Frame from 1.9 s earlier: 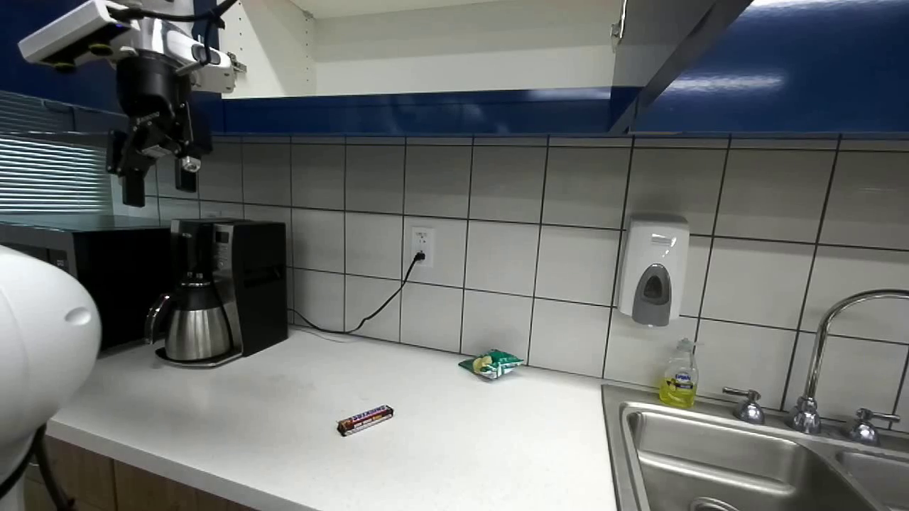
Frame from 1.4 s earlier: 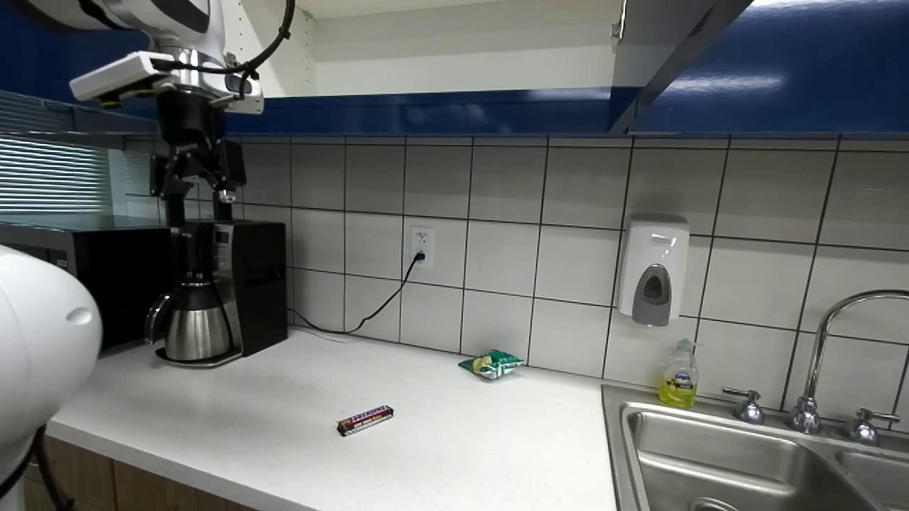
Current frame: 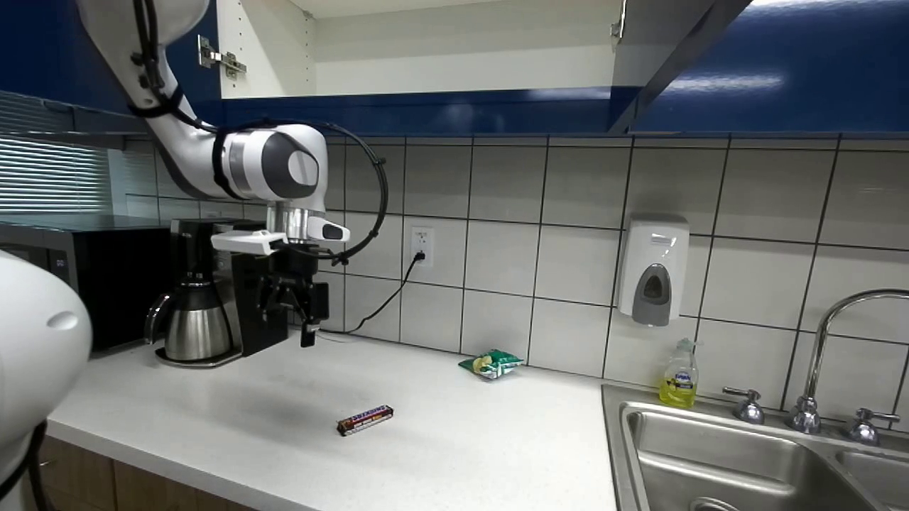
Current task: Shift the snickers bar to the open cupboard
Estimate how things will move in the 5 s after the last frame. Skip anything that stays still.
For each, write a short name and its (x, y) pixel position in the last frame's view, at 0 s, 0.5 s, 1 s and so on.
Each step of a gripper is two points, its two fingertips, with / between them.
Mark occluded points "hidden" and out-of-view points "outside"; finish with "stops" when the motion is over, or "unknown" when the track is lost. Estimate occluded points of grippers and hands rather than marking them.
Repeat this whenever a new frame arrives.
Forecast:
snickers bar: (365, 420) (365, 420) (365, 420) (365, 420) (365, 420) (365, 420) (365, 420) (365, 420) (365, 420) (359, 414) (346, 393)
gripper: (308, 344)/(272, 336) (332, 379)/(298, 368) (351, 396)/(321, 384) (361, 407)/(335, 394) (369, 414)/(347, 400) (376, 417)/(356, 403) (377, 424)/(358, 410) (373, 426)/(362, 417) (370, 424)/(363, 418) (365, 421)/(358, 415) (352, 397)/(344, 392)

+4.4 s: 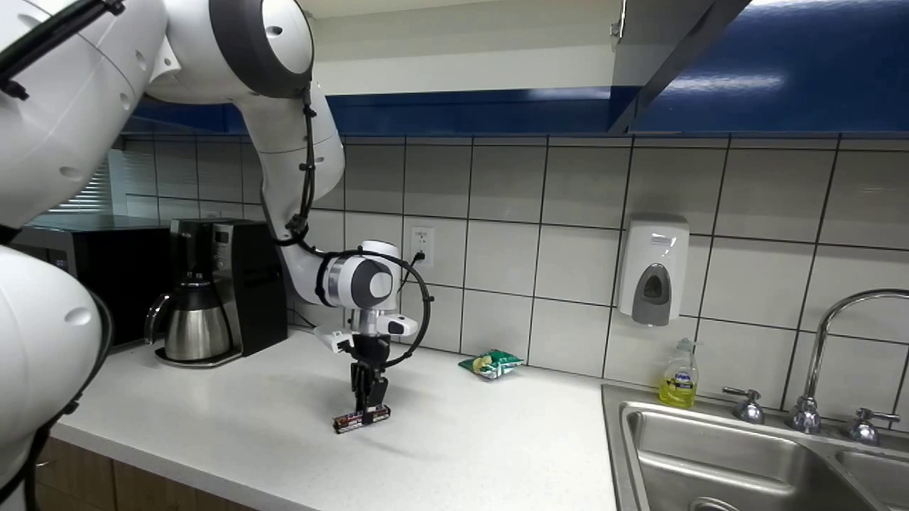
snickers bar: (362, 419) (349, 397) (334, 376) (310, 355) (285, 334) (271, 277) (260, 215) (267, 160) (280, 107) (295, 70) (316, 67)
gripper: (368, 423)/(361, 417) (355, 402)/(347, 397) (342, 379)/(333, 376) (318, 367)/(308, 365) (295, 341)/(284, 340) (274, 286)/(263, 287) (266, 217)/(256, 219) (275, 152)/(265, 156) (286, 87)/(276, 92) (312, 70)/(302, 76) (332, 66)/(323, 72)

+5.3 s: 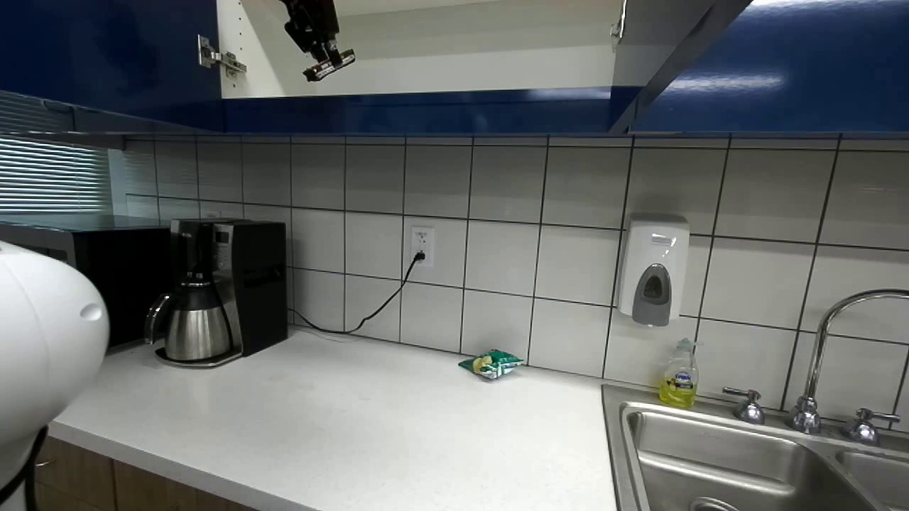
snickers bar: (330, 65) (336, 74) (344, 77) (348, 86) stops
gripper: (340, 65)/(330, 71) (346, 74)/(337, 79) (353, 77)/(343, 82) (358, 86)/(349, 91) (365, 87)/(349, 94) (366, 77)/(342, 89) (351, 61)/(327, 73) (328, 36)/(303, 53) (273, 9)/(247, 35) (245, 40)/(216, 70) (258, 119)/(221, 146)

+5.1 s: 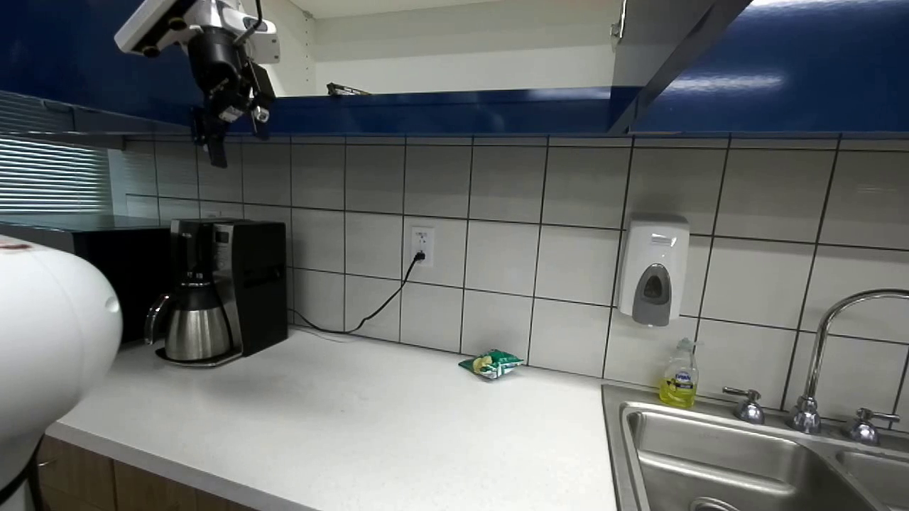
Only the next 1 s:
gripper: (265, 142)/(223, 167) (289, 215)/(238, 233) (307, 258)/(257, 269)

